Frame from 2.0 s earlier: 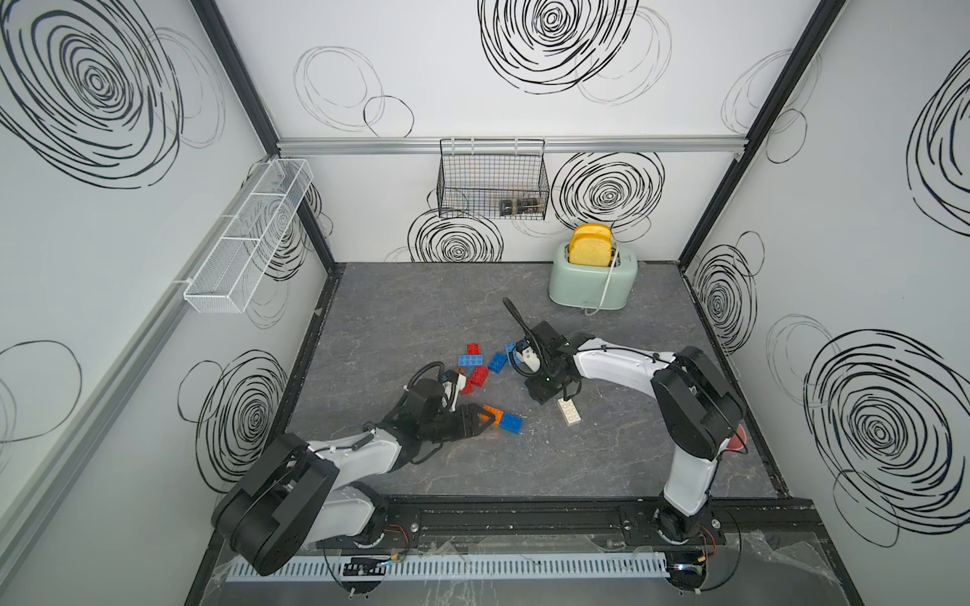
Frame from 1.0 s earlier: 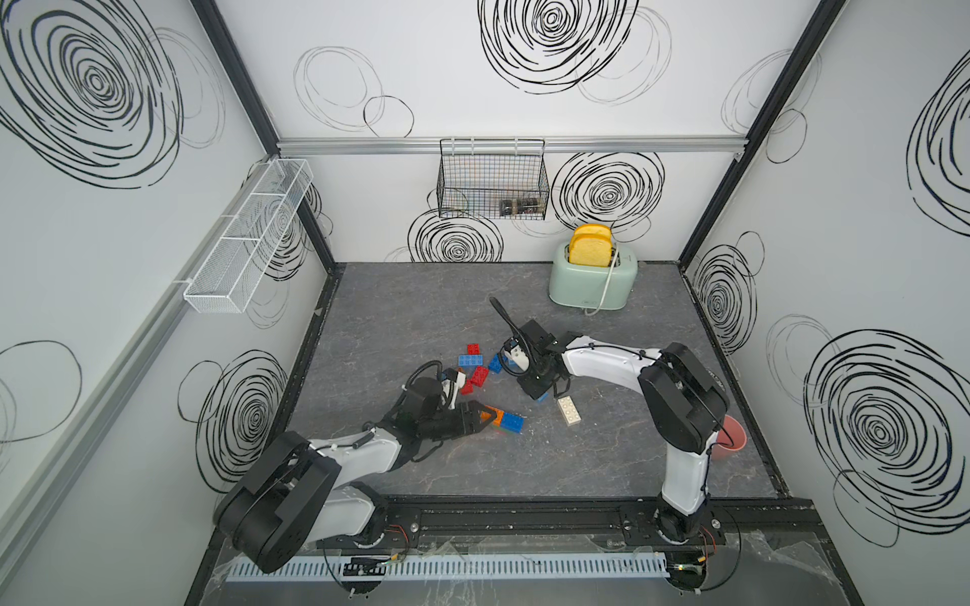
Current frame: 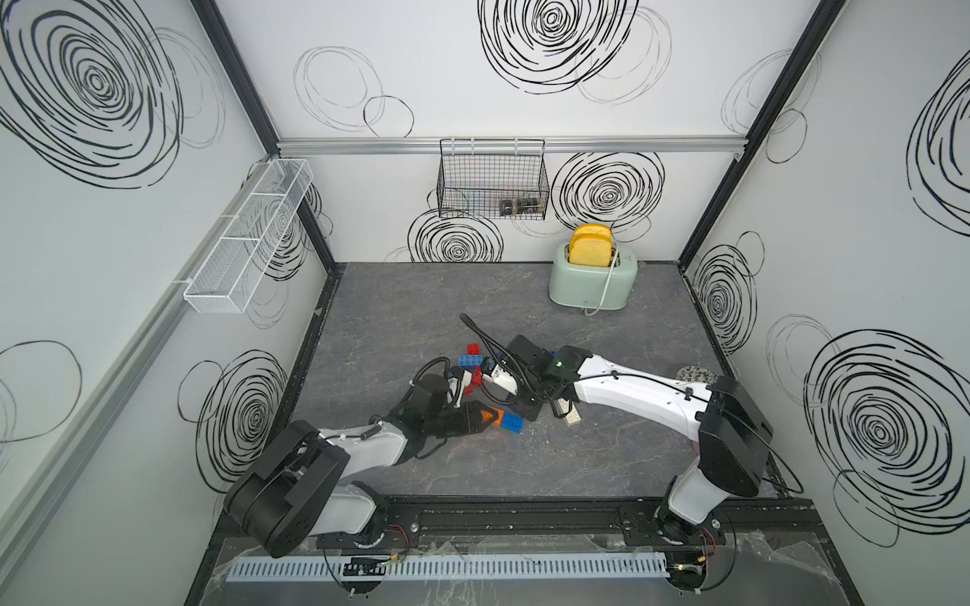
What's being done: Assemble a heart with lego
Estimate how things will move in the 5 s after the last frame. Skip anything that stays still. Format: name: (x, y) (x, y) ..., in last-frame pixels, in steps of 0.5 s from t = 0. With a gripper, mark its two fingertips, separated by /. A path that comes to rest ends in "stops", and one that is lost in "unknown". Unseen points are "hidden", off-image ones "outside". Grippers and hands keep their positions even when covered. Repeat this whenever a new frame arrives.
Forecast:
left gripper: (490, 421)/(491, 408) (488, 423)/(491, 408) (488, 423)/(491, 408) (487, 423)/(490, 408) (485, 423)/(488, 406) (477, 420)/(477, 401) (467, 413)/(467, 398) stops
right gripper: (514, 412)/(523, 400) (511, 421)/(520, 408) (509, 426)/(518, 412) (508, 426)/(517, 412) (508, 427)/(517, 412) (508, 427)/(517, 412) (505, 424)/(515, 410) (506, 412)/(518, 398) (522, 375)/(536, 366) (517, 369)/(532, 364) (511, 364)/(528, 361)

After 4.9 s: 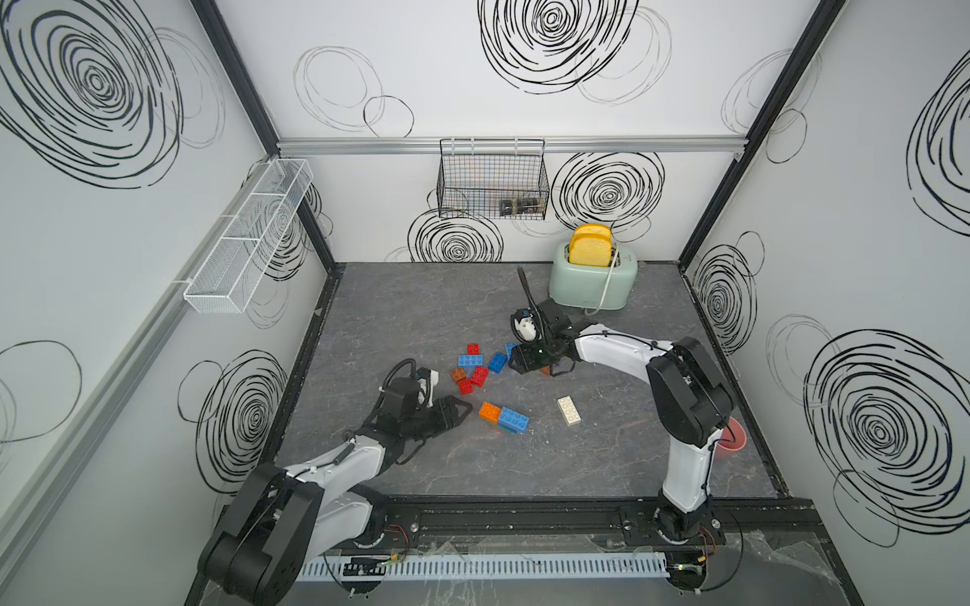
right gripper: (512, 365)/(529, 362) (508, 358)/(524, 358) (511, 361)/(527, 360) (512, 363)/(527, 359) (511, 365)/(524, 359) (508, 364)/(521, 358) (511, 367)/(524, 361) (527, 401)/(540, 392) (528, 405)/(540, 396) (525, 399)/(537, 390) (518, 384)/(530, 375)

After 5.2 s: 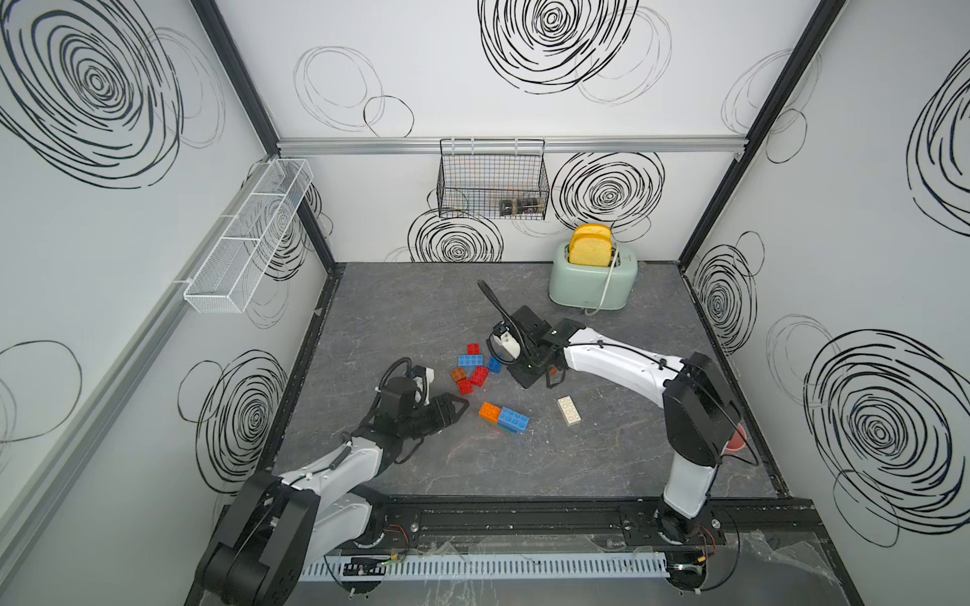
left gripper: (468, 406)/(465, 398) (462, 401)/(459, 395) (462, 403)/(459, 397) (462, 403)/(459, 397) (462, 403)/(459, 397) (463, 405)/(460, 398) (469, 408)/(464, 400) (478, 410)/(474, 400) (490, 414)/(485, 401) stops
right gripper: (515, 379)/(527, 370) (488, 398)/(499, 388) (487, 406)/(497, 394) (488, 410)/(497, 397) (487, 413)/(496, 400) (487, 414)/(496, 400) (492, 414)/(501, 401) (496, 413)/(507, 400) (505, 405)/(520, 391) stops

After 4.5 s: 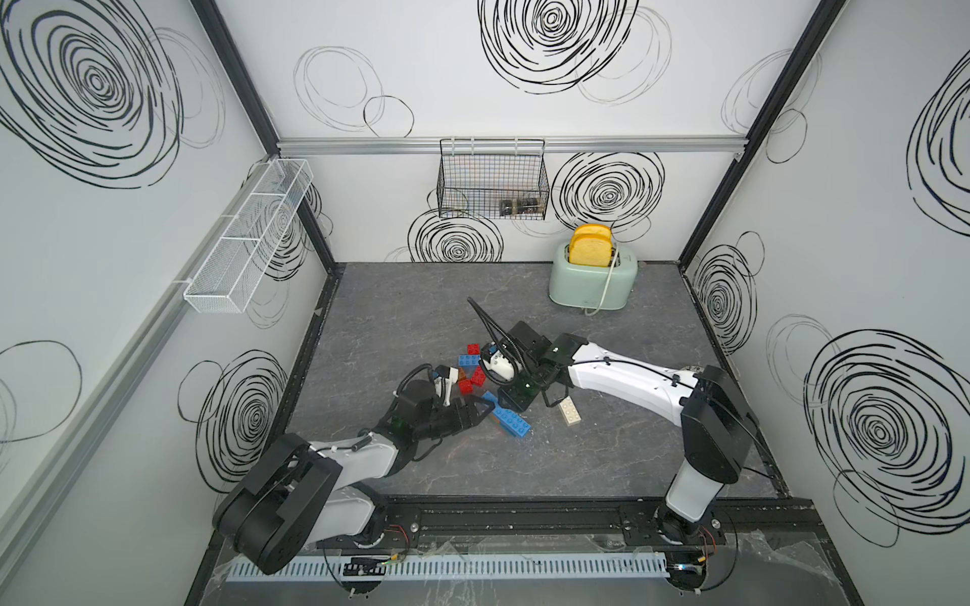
right gripper: (505, 406)/(520, 392) (502, 408)/(514, 395) (502, 408)/(514, 395) (505, 403)/(518, 391) (527, 392)/(541, 382) (543, 382)/(558, 374) (546, 376)/(562, 368) (546, 377)/(559, 367) (547, 377)/(559, 367) (537, 378)/(549, 369) (519, 395)/(531, 384)

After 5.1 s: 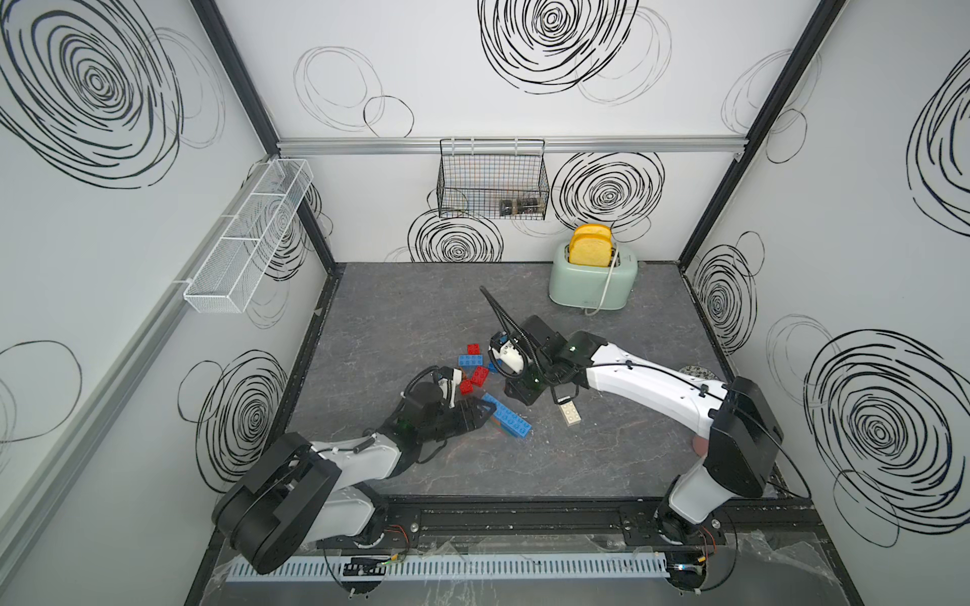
right gripper: (515, 398)/(527, 388) (512, 415)/(524, 404) (511, 422)/(521, 412) stops

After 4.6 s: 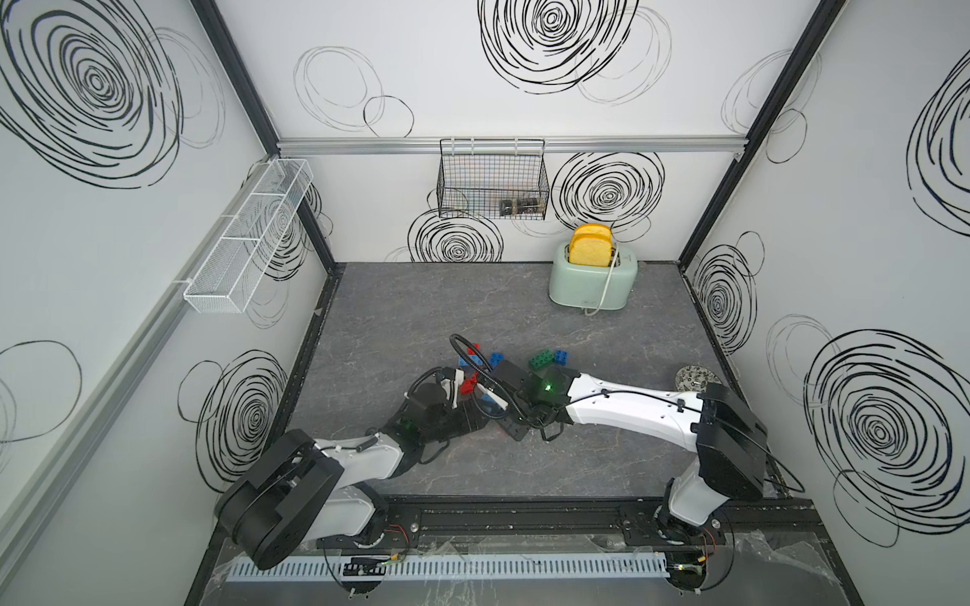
left gripper: (494, 414)/(491, 401) (484, 410)/(481, 399) (475, 407)/(470, 396) stops
right gripper: (505, 424)/(515, 414) (503, 423)/(514, 412) (502, 421)/(513, 409) (511, 405)/(523, 393) (538, 387)/(553, 378) (560, 376)/(575, 370) (555, 369)/(571, 362) (551, 362)/(568, 355) stops

